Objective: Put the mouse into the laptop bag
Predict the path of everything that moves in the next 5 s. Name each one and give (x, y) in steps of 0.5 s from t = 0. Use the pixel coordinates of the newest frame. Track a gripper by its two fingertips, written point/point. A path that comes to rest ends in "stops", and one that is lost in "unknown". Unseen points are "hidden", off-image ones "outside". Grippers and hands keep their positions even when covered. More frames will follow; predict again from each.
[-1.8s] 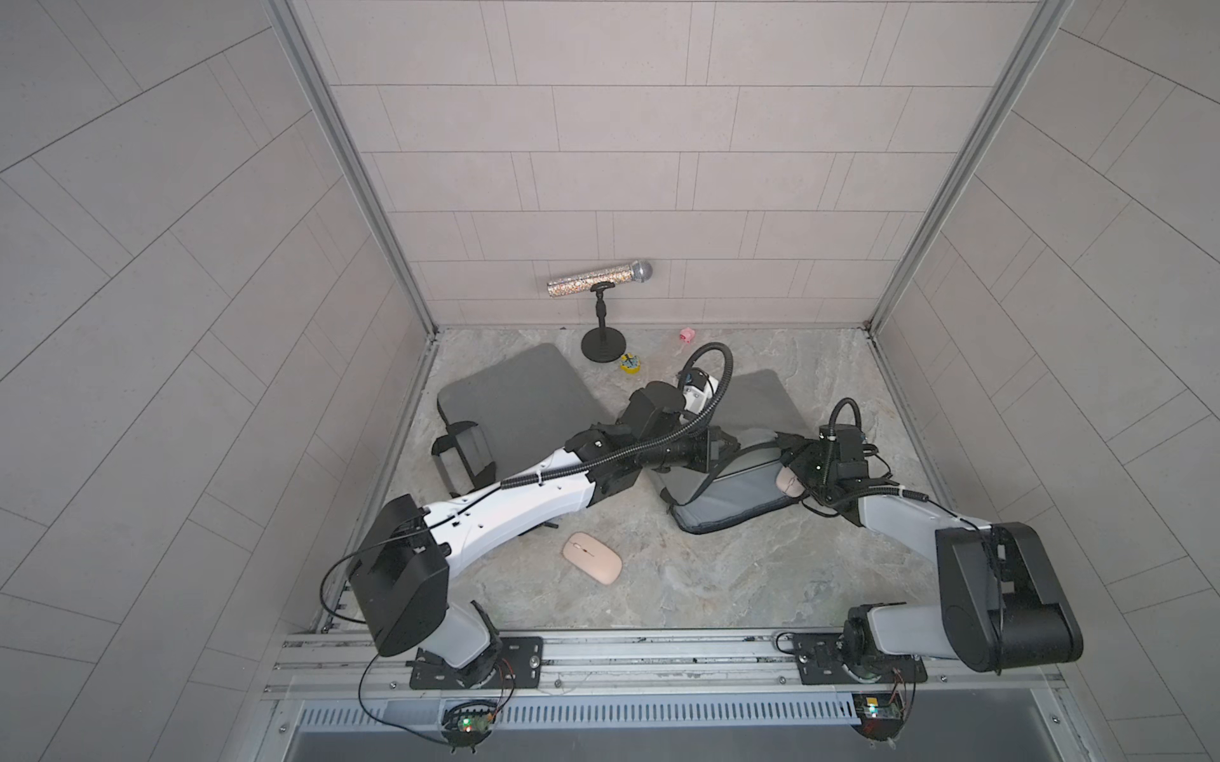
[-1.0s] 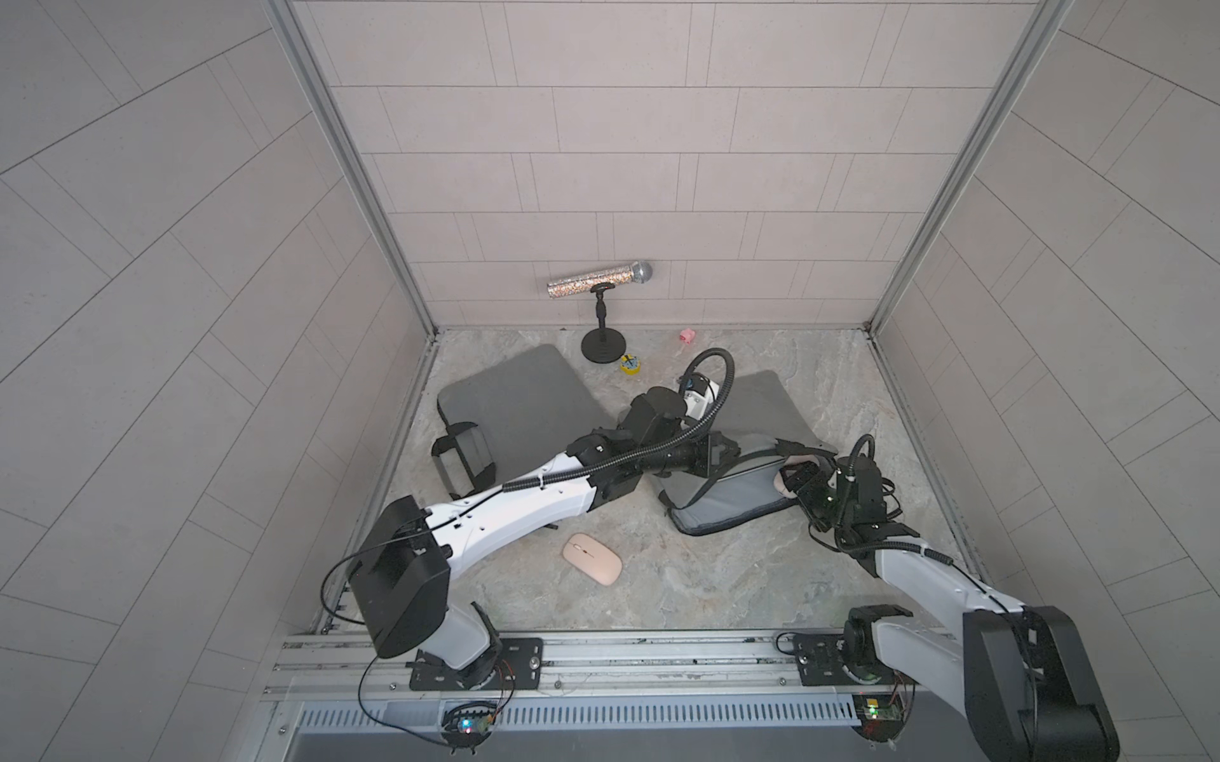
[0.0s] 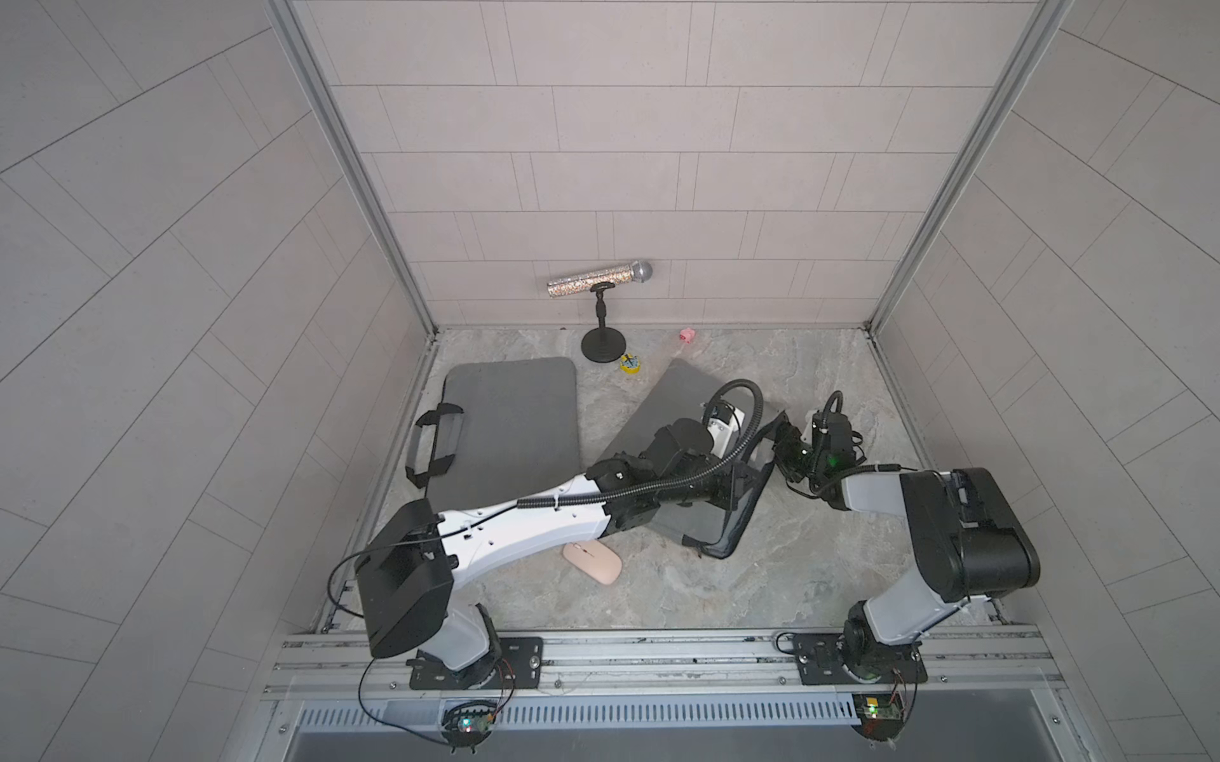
left gripper: (755, 476)/(751, 486) (762, 473)/(759, 483) (759, 467)/(755, 482) (698, 459)/(684, 496) (644, 490)/(640, 519) (655, 499)/(656, 518) (659, 489)/(660, 508) (654, 479)/(655, 500) stops
right gripper: (774, 438)/(783, 469) (778, 442)/(777, 475) (782, 447)/(774, 479) (782, 455)/(782, 479) (751, 487)/(753, 514) (726, 490)/(724, 513) (723, 503)/(724, 526) (724, 538)/(731, 564) (715, 553)/(720, 571) (712, 555)/(715, 569) (711, 551)/(713, 563)

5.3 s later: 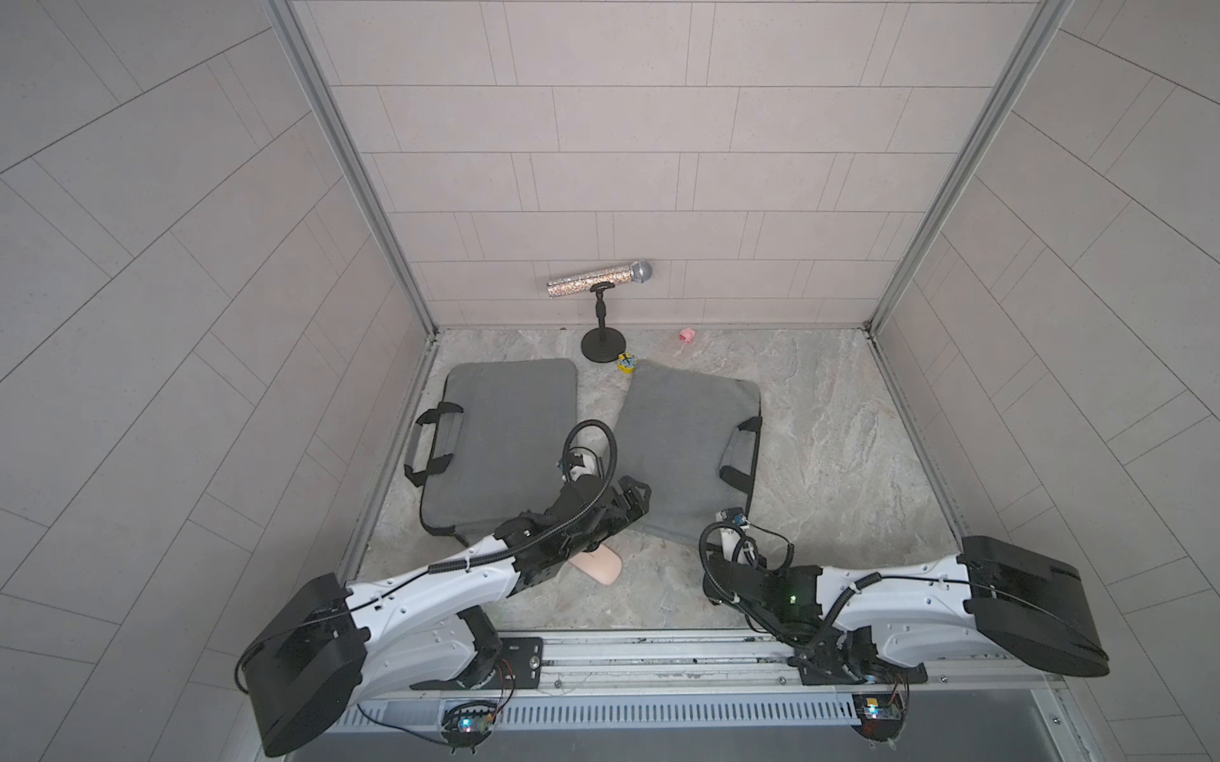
grey laptop bag: (684, 453) (678, 455) (678, 457) (693, 453) (710, 450) (727, 451) (718, 450) stops
left gripper: (646, 486)/(646, 507) (662, 518)/(660, 535) (672, 516)/(668, 533) (661, 511)/(658, 524) (652, 493)/(650, 504) (653, 476)/(651, 488) (648, 487)/(646, 501) (656, 503)/(653, 516) (663, 513)/(660, 523) (656, 509)/(652, 519) (643, 501)/(639, 510)
right gripper: (709, 549)/(711, 560) (701, 551)/(703, 562) (694, 556)/(698, 566) (703, 555)/(707, 564) (712, 549)/(716, 557) (683, 550)/(687, 557) (677, 545)/(681, 552) (670, 544)/(674, 552) (683, 543)/(687, 550) (716, 534)/(721, 540) (753, 522)/(759, 527)

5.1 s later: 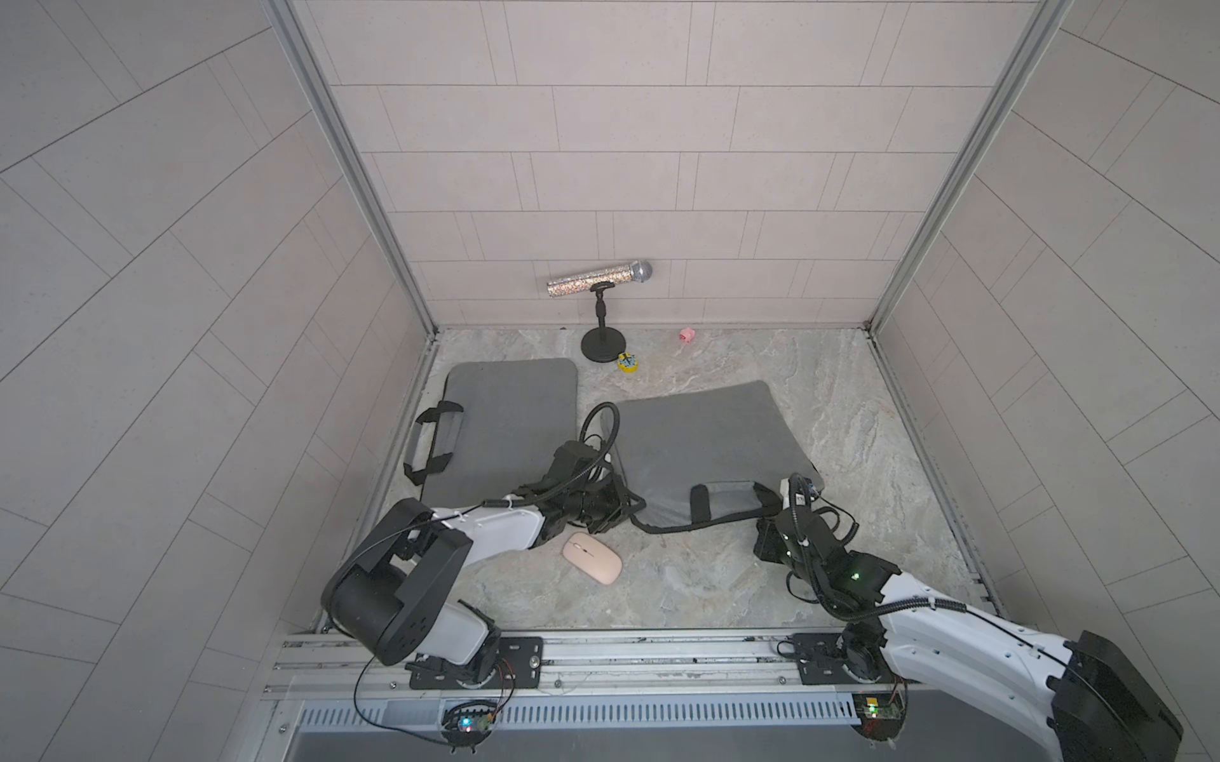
left gripper: (640, 499)/(637, 509) (633, 467)/(629, 476) (648, 448)/(648, 460) (654, 447)/(655, 460) (666, 472)/(666, 485) (677, 474)/(676, 490) (673, 453)/(672, 470) (669, 441)/(669, 457) (681, 482)/(679, 495) (683, 494)/(680, 506) (685, 506)/(682, 516)
right gripper: (761, 520)/(766, 524) (766, 520)/(772, 524) (752, 522)/(758, 526) (734, 521)/(740, 525) (710, 520)/(715, 524) (703, 521)/(709, 526) (711, 536)/(716, 542) (716, 557)/(720, 563) (703, 552)/(707, 558) stops

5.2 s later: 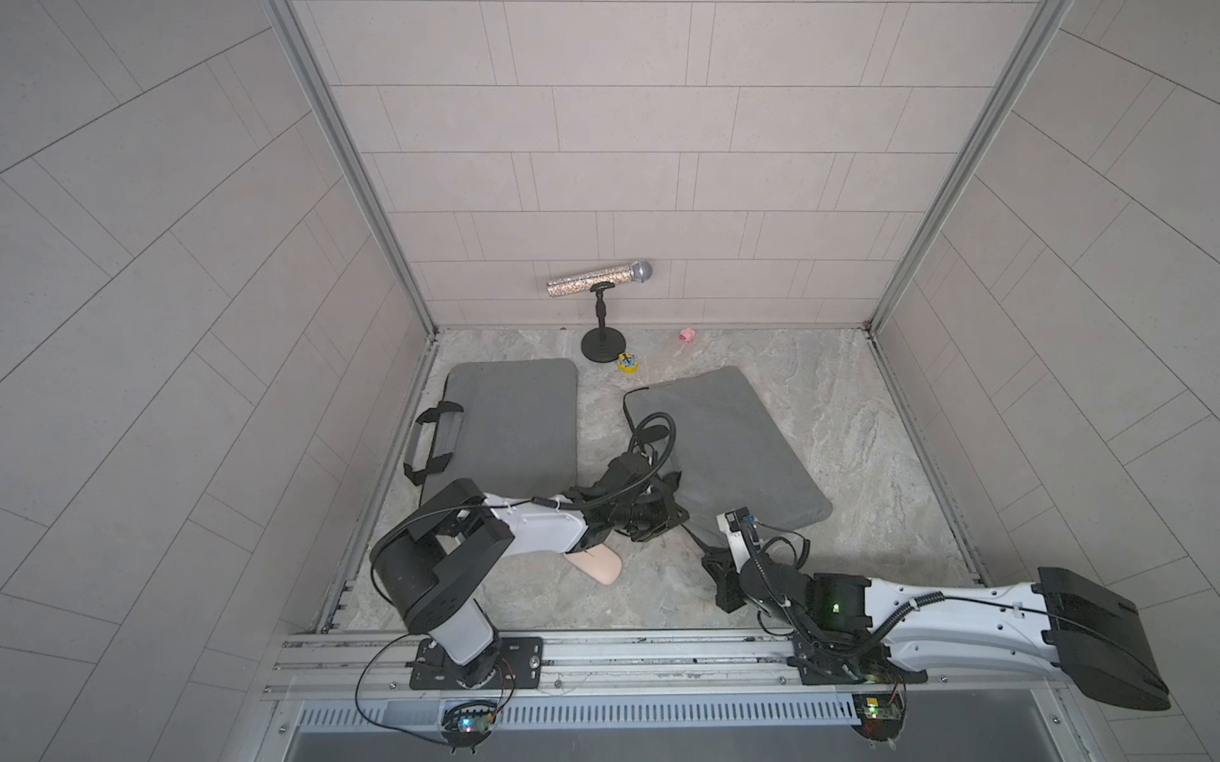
grey laptop bag: (728, 455) (726, 450) (713, 444) (713, 448) (711, 448) (710, 448) (706, 448) (701, 448) (710, 448) (738, 446) (782, 442)
left gripper: (686, 511)/(682, 520) (684, 499)/(681, 509) (681, 495)/(677, 505) (684, 505)/(681, 514) (694, 526)/(690, 535) (694, 526)/(690, 536) (686, 526)/(682, 537) (686, 526)/(682, 537) (688, 525)/(685, 536) (701, 514)/(697, 525) (743, 467)/(742, 480)
right gripper: (703, 554)/(707, 560) (719, 545)/(722, 551) (719, 539)/(722, 545) (709, 552)/(713, 558) (702, 548)/(704, 556) (722, 543)/(725, 555) (739, 521)/(743, 550) (755, 485)/(751, 509) (777, 489)/(773, 509) (804, 502)/(798, 521) (816, 514)/(808, 535)

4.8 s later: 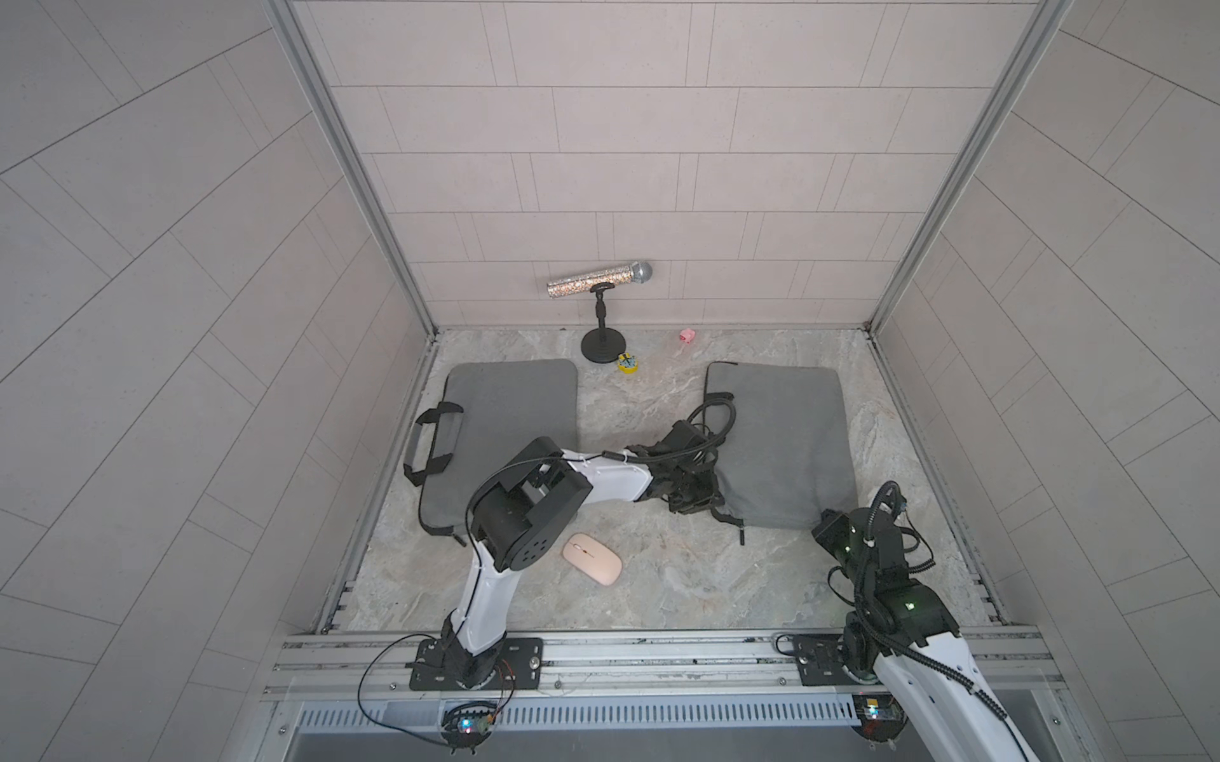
grey laptop bag: (778, 444) (779, 439) (775, 436) (774, 434) (774, 434) (784, 431) (800, 426) stops
second grey laptop bag: (501, 444) (501, 444) (501, 444) (501, 444) (516, 443) (568, 434) (618, 423) stops
small yellow toy: (625, 364) (625, 364) (625, 364) (625, 364) (625, 364) (646, 359) (678, 352) stops
left gripper: (722, 493)/(719, 505) (710, 449)/(710, 475) (592, 453)/(600, 493) (540, 469)/(553, 509) (541, 476)/(554, 514) (552, 477)/(562, 514) (562, 477)/(569, 508) (558, 470)/(564, 494) (560, 464)/(565, 486) (568, 464)/(572, 483) (573, 463)/(579, 479)
right gripper: (825, 512)/(816, 531) (798, 504)/(793, 529) (705, 509)/(709, 544) (604, 509)/(609, 543) (581, 494)/(583, 524) (646, 469)/(645, 497) (685, 468)/(688, 495) (669, 484)/(674, 514) (680, 467)/(680, 493) (669, 483)/(674, 510) (634, 509)/(641, 535)

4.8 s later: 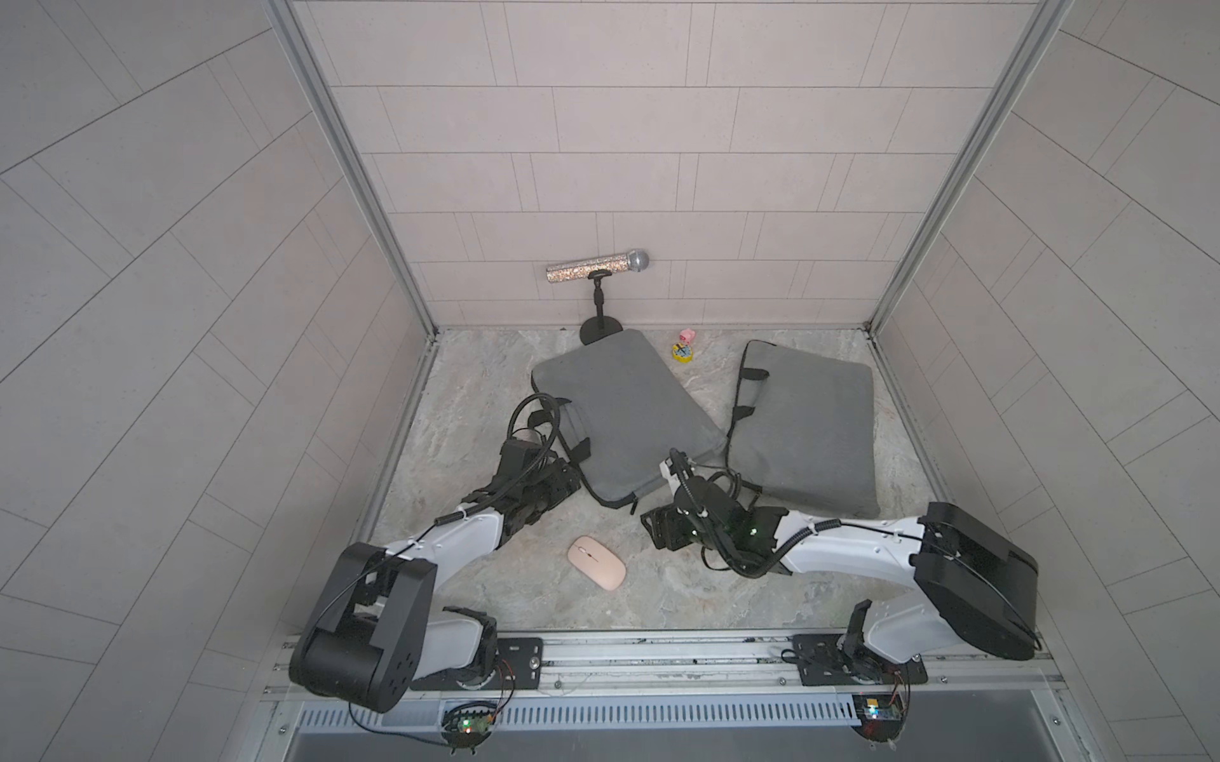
right gripper: (642, 516)/(656, 547) (630, 506)/(636, 528) (629, 503)/(635, 518) (631, 503)/(637, 516) (661, 511)/(667, 526) (667, 509)/(674, 526) (655, 507)/(662, 519) (649, 507)/(655, 516) (648, 507)/(654, 516) (653, 510)/(659, 519) (669, 509)/(673, 518)

